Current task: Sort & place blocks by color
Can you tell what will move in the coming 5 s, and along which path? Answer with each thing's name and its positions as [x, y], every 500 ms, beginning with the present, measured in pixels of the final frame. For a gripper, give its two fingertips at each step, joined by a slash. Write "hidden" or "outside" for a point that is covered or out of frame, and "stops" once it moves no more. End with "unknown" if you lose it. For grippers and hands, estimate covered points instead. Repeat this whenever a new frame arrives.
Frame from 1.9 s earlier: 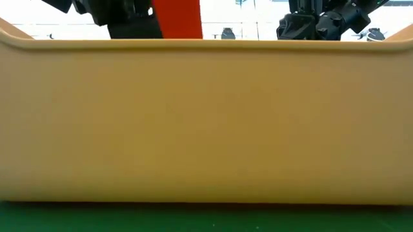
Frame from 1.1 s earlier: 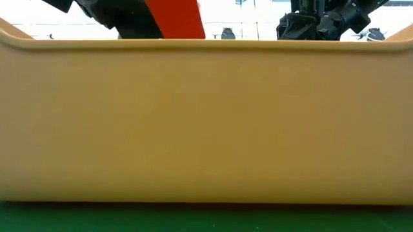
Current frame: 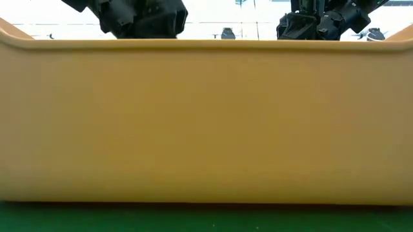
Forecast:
left gripper: [181, 29]/[171, 64] [174, 100]/[132, 110] [174, 135]/[123, 142] [172, 142]/[125, 146] [169, 145]/[130, 148] [174, 126]/[152, 132] [200, 84]/[184, 93] [194, 106]/[177, 113] [184, 135]/[168, 139] [184, 116]/[168, 122] [146, 106]/[127, 112]

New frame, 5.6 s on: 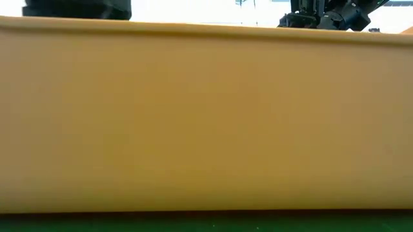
beige block: hidden hidden hidden hidden hidden hidden [217, 20] [223, 30] [226, 32] [228, 37] hidden
left gripper: [100, 93]/[77, 100] [92, 105]/[72, 111] [85, 117]/[67, 121] [77, 129]/[61, 132] [90, 113]/[77, 116] [171, 61]/[161, 68] [221, 18]/[210, 27] [225, 30]/[217, 39] [226, 32]/[219, 41] [225, 39]/[217, 48] [219, 49]/[211, 58]
right gripper: [284, 64]/[307, 71] [284, 64]/[307, 71] [284, 64]/[307, 71] [284, 64]/[307, 71] [284, 64]/[307, 71] [284, 64]/[307, 71] [250, 31]/[265, 61] [242, 0]/[241, 23] [242, 0]/[241, 23] [231, 18]/[237, 55] [218, 22]/[225, 57]

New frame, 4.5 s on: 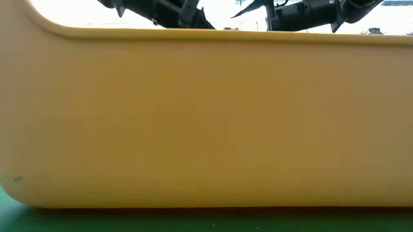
left gripper: [225, 39]/[217, 48] [219, 49]/[211, 58] [215, 54]/[207, 63] [214, 56]/[205, 65] [213, 58]/[204, 67] [213, 58]/[203, 67] [216, 57]/[206, 66] [218, 59]/[208, 68] [208, 66]/[197, 74] [191, 75]/[178, 82] [174, 83]/[159, 90]
right gripper: [231, 18]/[237, 55] [218, 22]/[225, 57] [213, 25]/[220, 59] [213, 27]/[220, 60] [214, 30]/[221, 62] [217, 42]/[224, 66] [224, 61]/[231, 74] [242, 82]/[250, 89] [253, 88]/[262, 94] [255, 83]/[267, 90] [257, 79]/[272, 85]

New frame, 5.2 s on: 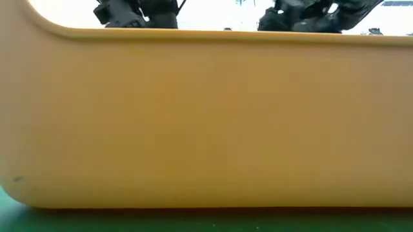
left gripper: [168, 87]/[152, 93] [177, 82]/[152, 91] [188, 86]/[156, 98] [197, 102]/[160, 115] [200, 111]/[161, 124] [202, 105]/[163, 118] [205, 111]/[166, 122] [203, 133]/[174, 140] [196, 140]/[181, 144] [202, 118]/[192, 122] [215, 79]/[205, 86]
right gripper: [258, 77]/[274, 84] [281, 73]/[299, 79] [288, 76]/[308, 82] [283, 81]/[303, 88] [279, 86]/[298, 92] [277, 87]/[297, 93] [277, 87]/[297, 93] [277, 87]/[297, 93] [277, 87]/[297, 93] [271, 80]/[290, 88] [257, 65]/[275, 77]

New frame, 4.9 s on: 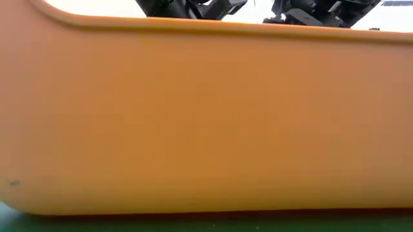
red block: hidden hidden [212, 3] [216, 18] [221, 26] [222, 25] [221, 23] [221, 20] hidden [268, 2] hidden
left gripper: [213, 90]/[202, 97] [225, 37]/[215, 45] [217, 4]/[208, 7] [222, 14]/[211, 22] [227, 21]/[215, 29] [228, 20]/[217, 28] [228, 19]/[216, 26] [227, 16]/[213, 24] [222, 9]/[205, 23] [190, 5]/[174, 16] [172, 1]/[160, 3]
right gripper: [261, 71]/[281, 81] [240, 41]/[254, 62] [230, 5]/[229, 16] [225, 2]/[231, 23] [222, 14]/[230, 31] [221, 19]/[229, 32] [221, 21]/[228, 32] [227, 24]/[231, 32] [238, 27]/[242, 34] [268, 1]/[272, 7] [305, 3]/[311, 17]

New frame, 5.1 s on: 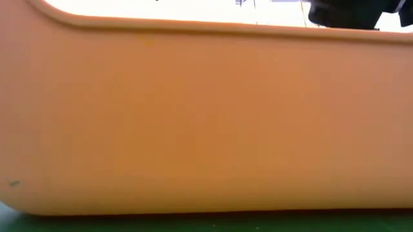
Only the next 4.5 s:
left gripper: [168, 0]/[157, 1] outside outside outside [96, 13]/[75, 20] [108, 37]/[81, 43] [102, 56]/[73, 63] [90, 68]/[61, 74] outside outside
right gripper: [313, 3]/[319, 19] [298, 5]/[308, 27] [300, 2]/[297, 17] [320, 13]/[319, 34] [331, 31]/[340, 52] [341, 59]/[359, 71] [359, 79]/[381, 87] [377, 92]/[400, 99] [384, 97]/[407, 103] [384, 97]/[407, 103]

